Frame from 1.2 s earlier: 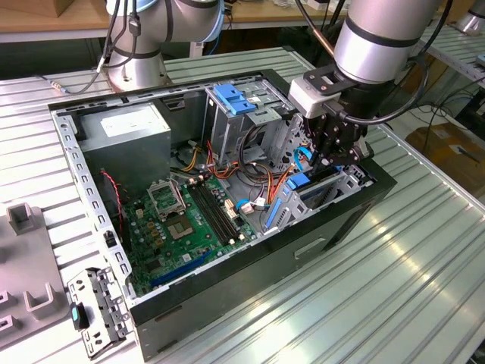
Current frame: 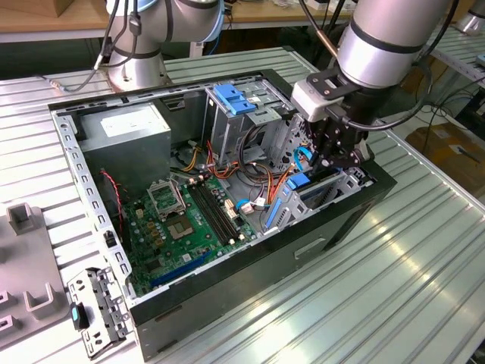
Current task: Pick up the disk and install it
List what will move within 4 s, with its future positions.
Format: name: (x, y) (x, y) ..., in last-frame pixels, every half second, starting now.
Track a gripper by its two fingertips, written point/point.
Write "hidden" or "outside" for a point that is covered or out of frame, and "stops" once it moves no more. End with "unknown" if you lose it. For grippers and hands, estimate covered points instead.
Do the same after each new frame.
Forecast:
gripper: (318, 165)/(320, 167) (318, 165)/(320, 168) (318, 164)/(320, 167) (317, 164)/(320, 167) (317, 165)/(319, 168) (317, 165)/(319, 168) (316, 159)/(323, 168) (319, 152)/(327, 161) (323, 156)/(323, 157)

